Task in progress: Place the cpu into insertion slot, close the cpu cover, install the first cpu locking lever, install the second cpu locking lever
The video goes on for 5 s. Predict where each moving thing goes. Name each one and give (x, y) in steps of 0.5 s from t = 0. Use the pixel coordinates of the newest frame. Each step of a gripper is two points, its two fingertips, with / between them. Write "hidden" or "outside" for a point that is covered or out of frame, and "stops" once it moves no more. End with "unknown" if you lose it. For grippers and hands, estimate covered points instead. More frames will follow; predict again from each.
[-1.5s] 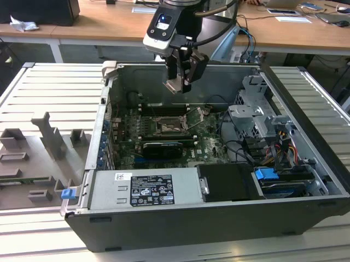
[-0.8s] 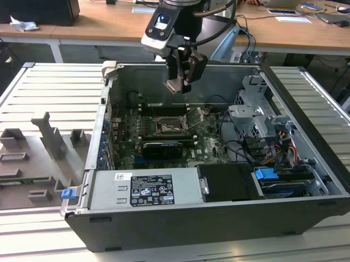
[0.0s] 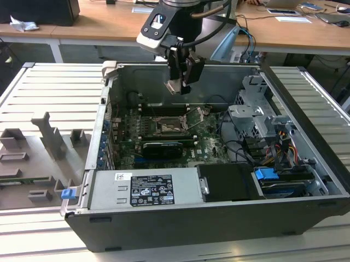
silver CPU chip: (178, 86) (178, 86) (178, 86) (178, 87) (178, 87) (177, 88) (176, 89) (175, 90) stops
gripper: (184, 94)/(175, 82) (184, 94)/(175, 83) (184, 95)/(175, 83) (183, 95)/(175, 83) (183, 95)/(175, 84) (183, 96)/(175, 84) (182, 97)/(175, 85) (180, 99)/(173, 87) stops

